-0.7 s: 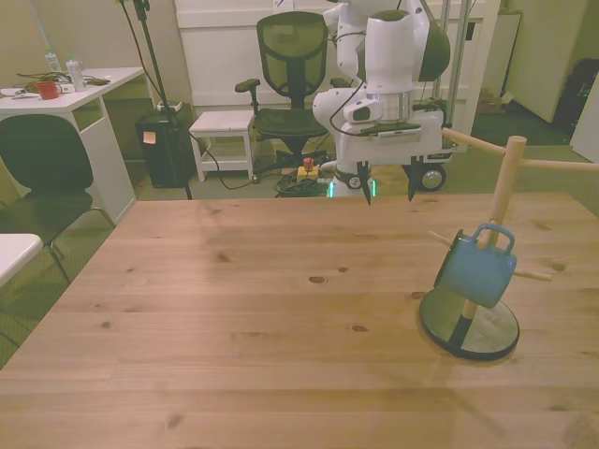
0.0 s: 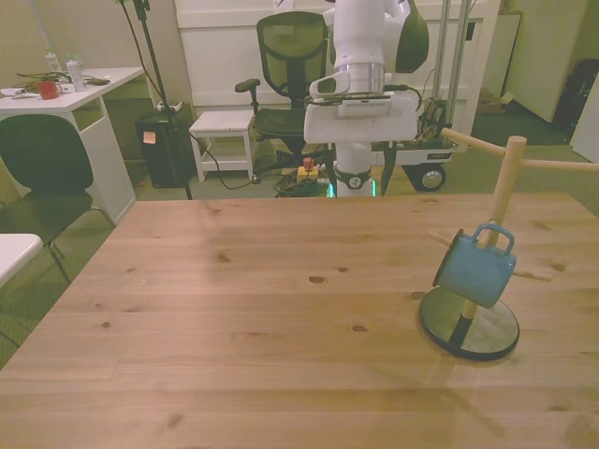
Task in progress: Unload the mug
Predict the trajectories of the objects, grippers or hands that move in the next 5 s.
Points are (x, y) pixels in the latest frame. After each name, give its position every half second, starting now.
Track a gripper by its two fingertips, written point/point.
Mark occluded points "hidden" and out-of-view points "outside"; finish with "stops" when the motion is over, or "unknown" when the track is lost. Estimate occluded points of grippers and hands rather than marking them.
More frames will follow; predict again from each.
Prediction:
gripper: (340, 194)/(383, 192) (335, 212)/(383, 209) (335, 237)/(385, 229) (372, 261)/(417, 242) (387, 283)/(430, 261) (412, 301)/(450, 277) (431, 307)/(467, 280) (447, 308)/(474, 284) (457, 299)/(468, 289) (457, 292)/(458, 292) (462, 289)/(462, 289)

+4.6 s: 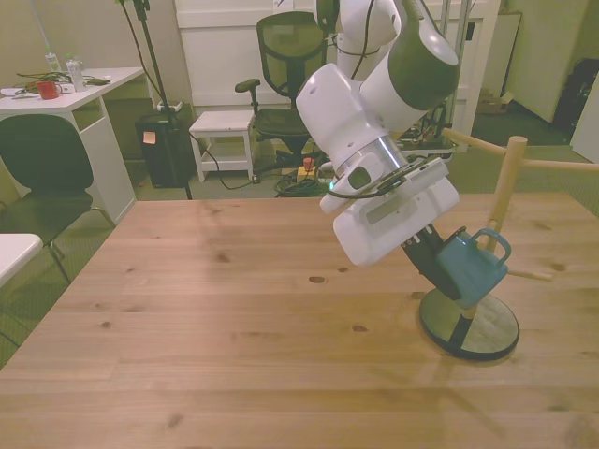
blue mug: (471, 268) (465, 265) (460, 262) (455, 259) (368, 256) (343, 225) (321, 213) (299, 225) (281, 231) (277, 237) (274, 243)
gripper: (457, 292)/(457, 292) (465, 287)/(465, 287) (460, 284)/(460, 284) (435, 280)/(435, 280) (352, 277)/(352, 277) (313, 221)/(313, 221) (301, 225)/(301, 225) (281, 238)/(281, 238) (262, 251)/(262, 251) (259, 255)/(259, 255) (255, 253)/(261, 251)

